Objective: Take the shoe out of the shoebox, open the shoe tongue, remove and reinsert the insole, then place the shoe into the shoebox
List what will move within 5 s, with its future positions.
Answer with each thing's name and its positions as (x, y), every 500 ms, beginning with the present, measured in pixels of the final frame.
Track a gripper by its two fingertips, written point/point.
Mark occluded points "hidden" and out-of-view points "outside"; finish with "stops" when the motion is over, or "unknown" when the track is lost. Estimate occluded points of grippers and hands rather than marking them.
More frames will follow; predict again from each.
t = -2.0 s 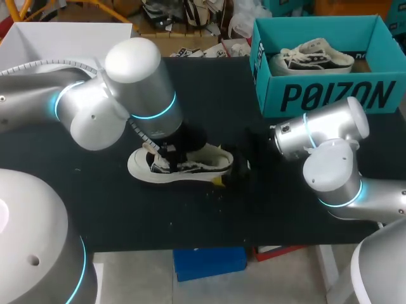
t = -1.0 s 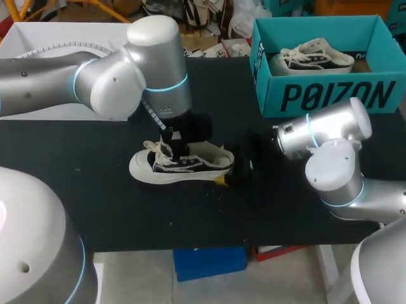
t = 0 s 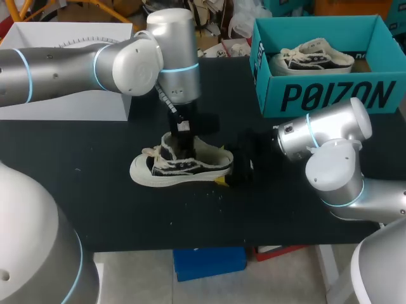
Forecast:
robot's left gripper: (193, 171)/(193, 175) (192, 173)/(192, 178) (192, 172)/(193, 177) (192, 170)/(194, 177) (190, 168)/(192, 176) (192, 175)/(192, 177) (193, 174)/(193, 175) (194, 168)/(194, 168) stops

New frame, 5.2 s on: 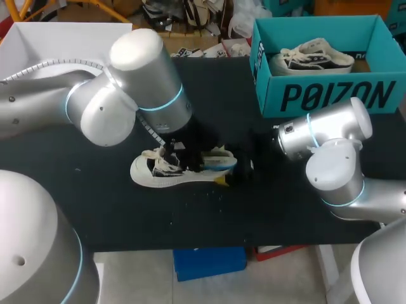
blue and white insole: (190, 165) (190, 165) (191, 165) (194, 165) (206, 141) (206, 127) (200, 115) (207, 94) (215, 85) (212, 73) (211, 69)
robot's left gripper: (201, 167)/(200, 173) (209, 166)/(207, 175) (220, 165)/(218, 169) (218, 168)/(217, 170) (220, 134)/(219, 135) (201, 108)/(200, 110) (192, 91)/(191, 92) (192, 62)/(191, 63) (199, 53)/(198, 54) (196, 37)/(194, 38) (195, 35)/(194, 36)

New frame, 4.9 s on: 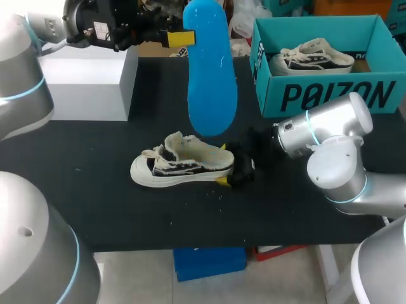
robot's right gripper: (217, 181)/(217, 157) (227, 162)/(223, 138) (223, 155)/(218, 132) (217, 160)/(213, 136) (217, 160)/(213, 136) (217, 161)/(213, 136) (214, 160)/(210, 135) (226, 164)/(219, 139) (230, 165)/(224, 138) (230, 168)/(223, 142) (229, 170)/(222, 144)

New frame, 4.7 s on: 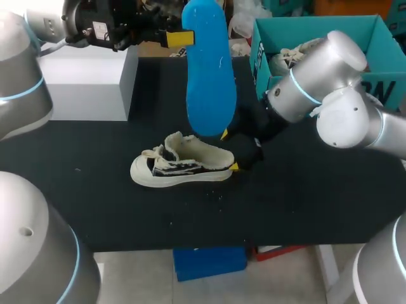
robot's right gripper: (229, 169)/(223, 143) (227, 171)/(222, 146) (226, 176)/(221, 152) (226, 180)/(222, 156) (230, 169)/(225, 144) (214, 162)/(209, 138) (195, 161)/(192, 137) (189, 162)/(187, 146) (189, 156)/(188, 150) (187, 152)/(187, 152) (189, 152)/(188, 152)

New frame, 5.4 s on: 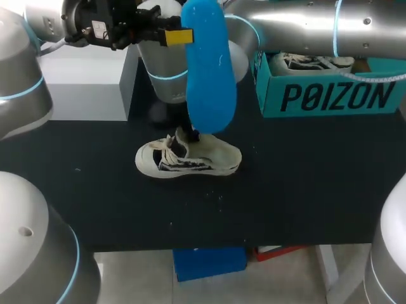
black and white canvas sneaker: (188, 155) (194, 132) (205, 122) (214, 119) (209, 127) (210, 128) stops
blue and white insole: (209, 67) (211, 68) (211, 68) (210, 68) (210, 68) (210, 68) (210, 68) (210, 68) (210, 68) (210, 68) (211, 77)
robot's left gripper: (194, 34)/(193, 35) (195, 35)/(194, 36) (195, 35)/(194, 36) (195, 35)/(194, 36) (195, 35)/(194, 36) (195, 35)/(194, 36) (195, 35)/(194, 36) (195, 35)/(194, 36) (195, 35)/(194, 36) (195, 35)/(194, 36) (198, 41)/(197, 42)
robot's right gripper: (194, 145)/(194, 144) (204, 122)/(204, 122) (216, 115)/(217, 115) (226, 112)/(226, 112) (220, 120)/(221, 120) (219, 123)/(221, 123) (213, 115)/(237, 117) (213, 104)/(240, 110) (219, 102)/(242, 113) (228, 95)/(246, 112) (234, 95)/(245, 116)

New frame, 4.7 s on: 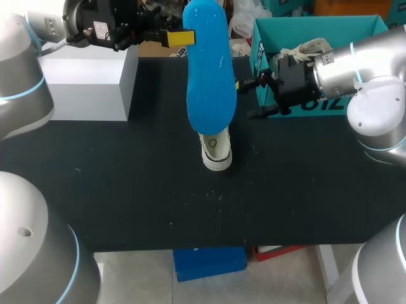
blue and white insole: (210, 68) (211, 82) (213, 96) (213, 119) (209, 140) (211, 151) (213, 163) (216, 168) (195, 163) (187, 151) (187, 140)
robot's left gripper: (195, 35)/(194, 36) (206, 62)/(205, 63) (209, 80)/(208, 82) (209, 117)/(208, 120) (199, 143)/(198, 145) (207, 162)/(205, 164) (200, 176)/(199, 178) (203, 192)/(202, 193) (186, 193)/(185, 194) (183, 180)/(182, 181) (184, 166)/(183, 167)

